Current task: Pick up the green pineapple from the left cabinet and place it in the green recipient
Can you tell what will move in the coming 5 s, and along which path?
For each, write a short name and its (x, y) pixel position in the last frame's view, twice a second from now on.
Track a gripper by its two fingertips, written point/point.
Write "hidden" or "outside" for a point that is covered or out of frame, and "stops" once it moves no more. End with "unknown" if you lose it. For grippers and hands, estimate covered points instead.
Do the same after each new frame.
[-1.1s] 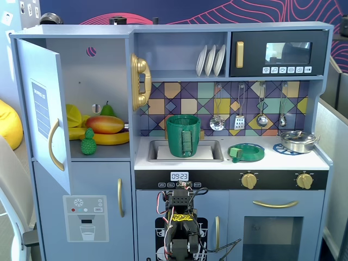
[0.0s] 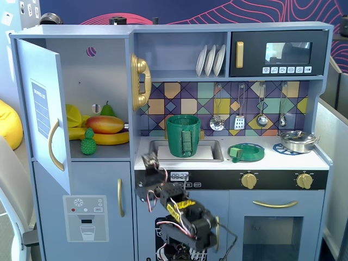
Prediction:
green toy pineapple: (89, 142) (89, 142) (89, 142) (89, 142) (89, 142) (90, 142) (93, 141) (104, 137) (133, 128) (156, 123) hidden
gripper: (143, 183)/(143, 183) (125, 152)/(112, 156) (110, 143)/(92, 149) (108, 139)/(86, 147) (104, 137)/(82, 144) (97, 135)/(76, 143) (95, 137)/(90, 139) (104, 131)/(100, 134) (134, 121)/(130, 124) (178, 105)/(174, 106) (191, 99)/(187, 99)

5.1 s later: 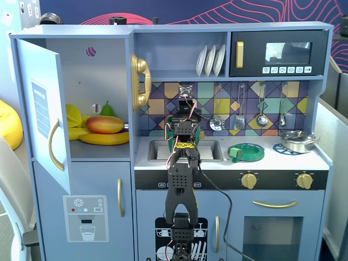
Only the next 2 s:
gripper: (193, 100)/(187, 100) (192, 102)/(171, 102) (193, 164)/(173, 162) (191, 229)/(176, 225) (189, 238)/(177, 234)

